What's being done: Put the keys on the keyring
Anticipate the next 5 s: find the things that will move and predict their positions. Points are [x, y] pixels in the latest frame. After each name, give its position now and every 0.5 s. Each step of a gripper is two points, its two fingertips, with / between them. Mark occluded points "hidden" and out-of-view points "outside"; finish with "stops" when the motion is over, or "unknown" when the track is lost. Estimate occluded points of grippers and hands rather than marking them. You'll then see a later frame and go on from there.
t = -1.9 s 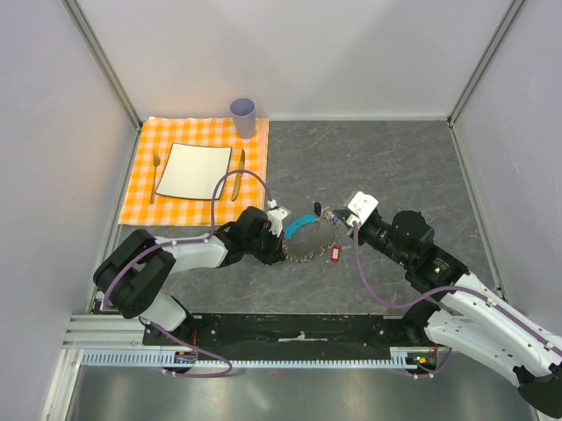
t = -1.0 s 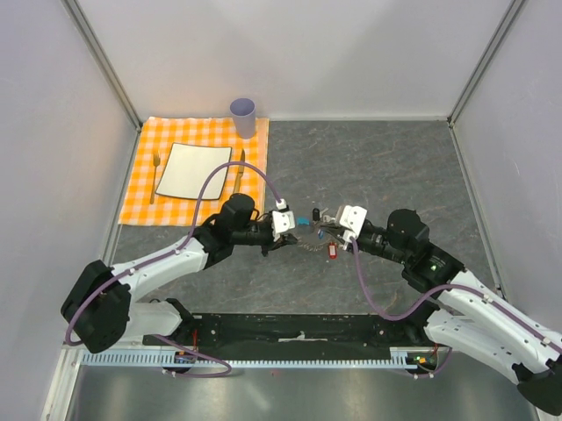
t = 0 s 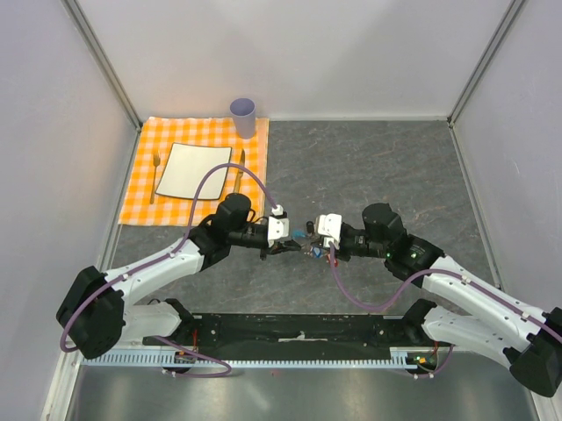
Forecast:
key with blue tag: [315, 250] [316, 243] [316, 243] [313, 248] [311, 252] [310, 253] [309, 256] [308, 257] stops
robot's left gripper: [301, 248]/[301, 248] [301, 250]/[301, 250] [301, 250]/[301, 250] [302, 253]/[302, 253] [302, 254]/[302, 254] [301, 255]/[301, 255] [301, 257]/[301, 257] [299, 259]/[299, 259] stops
robot's right gripper: [311, 243]/[311, 243] [315, 235]/[315, 235] [311, 243]/[311, 243] [310, 246]/[310, 246] [309, 248]/[309, 248] [308, 249]/[308, 249] [305, 252]/[305, 252] stops

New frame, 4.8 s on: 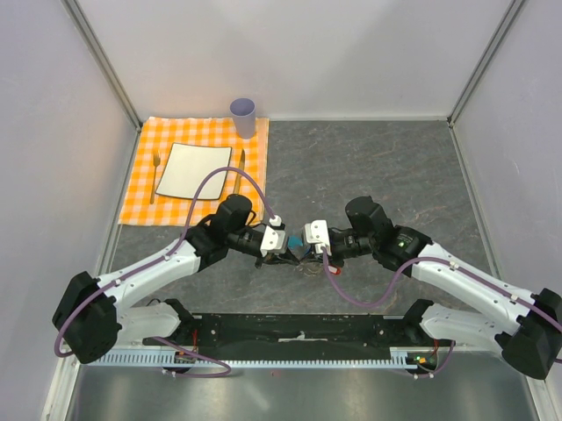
key with blue tag: [306, 261] [308, 260] [309, 260] [309, 258] [311, 257] [312, 255] [314, 248] [321, 244] [333, 238] [352, 238] [348, 232]
robot's left gripper: [299, 263]/[299, 263] [299, 260]/[299, 260] [299, 259]/[299, 259] [299, 257]/[299, 257] [301, 254]/[301, 254] [299, 253]/[299, 253] [297, 255]/[297, 255] [290, 256]/[290, 256] [292, 252]/[292, 252] stops
robot's right gripper: [302, 260]/[302, 260] [307, 254]/[307, 254] [306, 256]/[306, 256] [306, 256]/[306, 256] [303, 253]/[303, 253] [306, 249]/[306, 249] [309, 244]/[309, 244] [320, 235]/[320, 235] [341, 228]/[341, 228] [350, 232]/[350, 232] [337, 216]/[337, 216]

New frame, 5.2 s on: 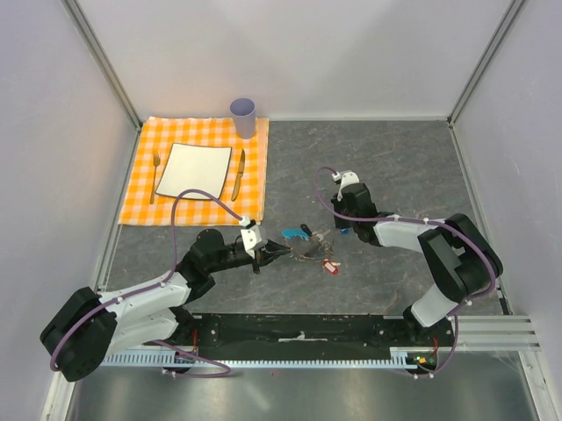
key with blue tag: [344, 230] [346, 229] [346, 229] [346, 229] [346, 229] [346, 229] [344, 226] [337, 223] [327, 230] [316, 242] [312, 246]
key with black tag: [309, 231] [309, 231] [309, 231] [309, 231] [309, 231] [309, 231] [309, 231] [309, 231] [308, 235] [306, 241] [306, 235]
robot's left gripper: [291, 249]/[291, 249] [290, 249]/[290, 249] [290, 249]/[290, 249] [290, 249]/[290, 249] [290, 250]/[290, 250] [290, 250]/[290, 250] [290, 250]/[290, 250] [291, 251]/[291, 251] [294, 253]/[294, 253] [298, 253]/[298, 253] [284, 259]/[284, 259]
robot's right gripper: [336, 215]/[337, 215] [333, 215]/[342, 212] [334, 215]/[338, 213] [334, 220]/[337, 218] [336, 224]/[339, 222] [337, 224]/[339, 222] [338, 221]/[338, 221] [338, 210]/[338, 210] [326, 222]/[326, 222] [312, 239]/[312, 239] [311, 240]/[311, 240]

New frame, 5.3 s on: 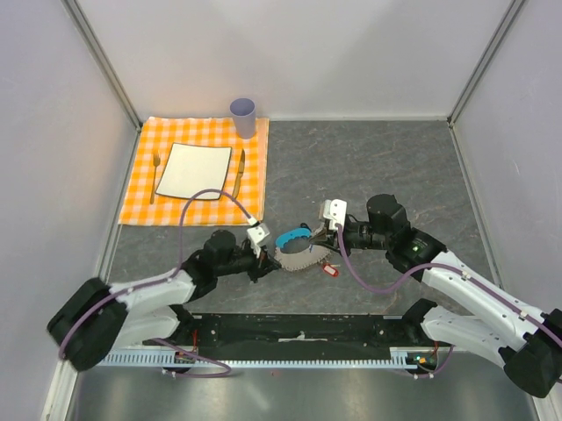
large keyring with blue handle: [302, 249] [314, 241] [309, 245] [308, 244] [307, 244] [306, 243] [307, 237] [310, 242] [308, 249] stops
key with red tag: [331, 269] [335, 258] [335, 261] [335, 261] [335, 261] [335, 261] [335, 261] [333, 262] [331, 270] stops
key with black tag: [306, 227] hidden hidden hidden hidden hidden hidden [316, 230] [313, 237] stops
robot's left gripper: [281, 264]/[281, 264] [297, 254]/[297, 254] [282, 260]/[282, 260] [278, 260]/[281, 262] [279, 257]/[282, 259] [280, 255]/[280, 255] [285, 245]/[285, 245] [297, 245]/[297, 245] [299, 254]/[299, 254] stops

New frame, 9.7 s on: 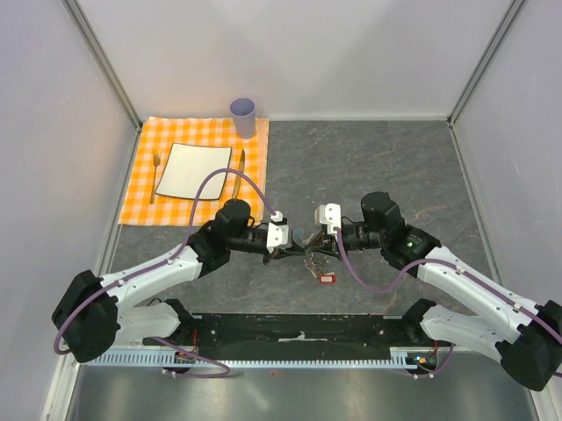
key with black tag: [313, 242] [315, 244] [316, 252] [318, 267] [318, 271] stops
robot's right gripper: [305, 249]/[305, 249] [304, 249]/[304, 249] [305, 248]/[305, 243] [312, 244]/[313, 239] [314, 254]/[314, 250] [313, 257]/[312, 254] [312, 257]/[312, 257] [311, 257]/[311, 257] [310, 256]/[310, 256] stops

